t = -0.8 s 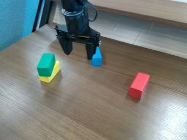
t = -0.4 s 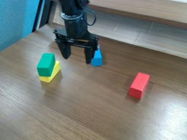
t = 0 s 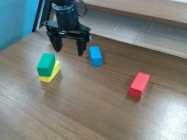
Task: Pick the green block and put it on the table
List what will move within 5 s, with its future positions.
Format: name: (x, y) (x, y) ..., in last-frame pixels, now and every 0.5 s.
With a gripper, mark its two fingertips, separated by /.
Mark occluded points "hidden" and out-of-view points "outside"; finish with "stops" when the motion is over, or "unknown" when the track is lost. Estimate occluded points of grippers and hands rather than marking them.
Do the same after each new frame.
green block: (46, 65) (46, 65) (46, 65) (46, 65) (45, 65) (45, 65) (61, 66) (78, 75) (86, 83) (88, 90) (87, 92)
black robot gripper: (58, 52)/(80, 56) (38, 50)/(61, 52) (27, 53)/(51, 53) (30, 61)/(54, 61) (32, 67)/(53, 66) (36, 70)/(53, 71) (53, 70)/(69, 72) (70, 78)/(85, 82) (77, 86)/(92, 92) (78, 91)/(92, 98) (77, 93)/(91, 101)

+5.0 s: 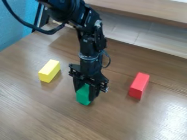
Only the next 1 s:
black robot gripper: (77, 93)/(91, 101) (74, 89)/(94, 97) (71, 60)/(92, 65)

